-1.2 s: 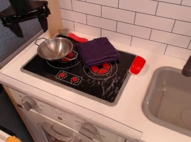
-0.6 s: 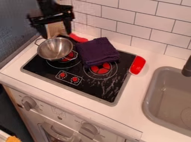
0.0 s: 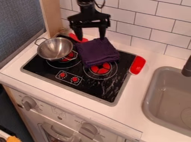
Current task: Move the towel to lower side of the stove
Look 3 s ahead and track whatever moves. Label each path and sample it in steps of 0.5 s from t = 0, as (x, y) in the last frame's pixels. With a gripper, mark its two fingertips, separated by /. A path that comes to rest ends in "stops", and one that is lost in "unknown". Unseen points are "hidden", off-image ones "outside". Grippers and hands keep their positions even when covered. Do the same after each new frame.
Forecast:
purple towel: (98, 52) (98, 52) (98, 56) (96, 68) (94, 82) (93, 90) (94, 90)
black robot gripper: (81, 41)/(102, 40) (87, 51)/(107, 52) (87, 56)/(107, 58) (84, 69)/(105, 71) (80, 85)/(103, 89) (77, 91)/(101, 96) (73, 79)/(97, 83)

